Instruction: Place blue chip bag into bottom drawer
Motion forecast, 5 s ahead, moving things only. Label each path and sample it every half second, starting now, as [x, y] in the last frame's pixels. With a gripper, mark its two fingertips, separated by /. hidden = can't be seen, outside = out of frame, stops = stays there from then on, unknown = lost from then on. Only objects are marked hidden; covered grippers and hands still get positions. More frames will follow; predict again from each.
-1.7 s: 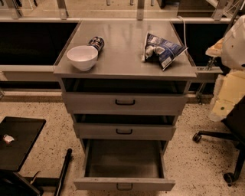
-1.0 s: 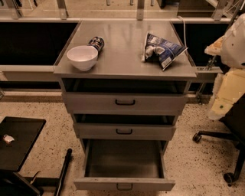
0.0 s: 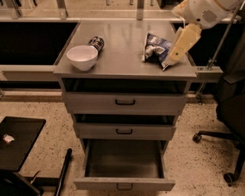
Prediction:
blue chip bag: [162, 51] [162, 51] [162, 51] [162, 51] [162, 51] [162, 50] [162, 51] [161, 52] [159, 54] [157, 54] [157, 54]
robot gripper: [167, 64]/[173, 13] [160, 53]/[167, 11] [153, 42]/[160, 8] [154, 49]/[162, 17] [155, 56]/[164, 26] [151, 63]/[160, 36] [149, 65]/[157, 41] [149, 63]/[155, 44] [149, 60]/[153, 50] [150, 57]/[152, 52] [149, 56]/[152, 51]

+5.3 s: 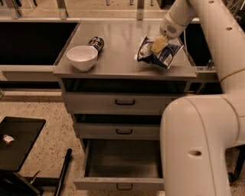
blue chip bag: [158, 52] [169, 38] [181, 18] [170, 18] [167, 18] [163, 41] [161, 80] [159, 118] [157, 131] [152, 142] [142, 160]
robot gripper: [151, 52]/[154, 47] [163, 38]/[164, 32] [173, 16]/[174, 8] [163, 13]/[164, 5] [160, 12]/[161, 4] [160, 39]/[162, 29] [158, 82]/[161, 70] [158, 120]/[162, 110] [155, 134]/[159, 125] [151, 145]/[155, 136] [140, 164]/[144, 156]

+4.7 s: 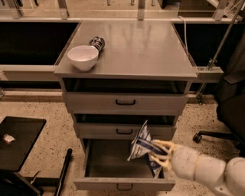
blue chip bag: [149, 149] [139, 166] [138, 167] [141, 160] [144, 154] [145, 153] [147, 152] [149, 152] [148, 156] [145, 161] [140, 165]
robot gripper: [148, 152]/[151, 143] [137, 170]/[140, 162] [135, 172]/[138, 164] [137, 165]/[140, 157] [140, 158]/[143, 150] [142, 156]/[145, 149] [144, 154]/[147, 148] [146, 154]/[149, 147] [145, 158]/[148, 152] [143, 163]/[145, 156] [138, 167]/[141, 160]

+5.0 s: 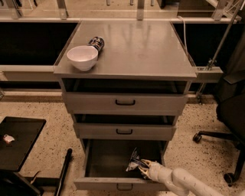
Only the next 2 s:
blue chip bag: [140, 165] [136, 165] stops
robot gripper: [138, 167]/[141, 160] [134, 168]/[136, 161] [132, 168]/[135, 161] [132, 170]/[134, 161] [130, 173]/[135, 159]

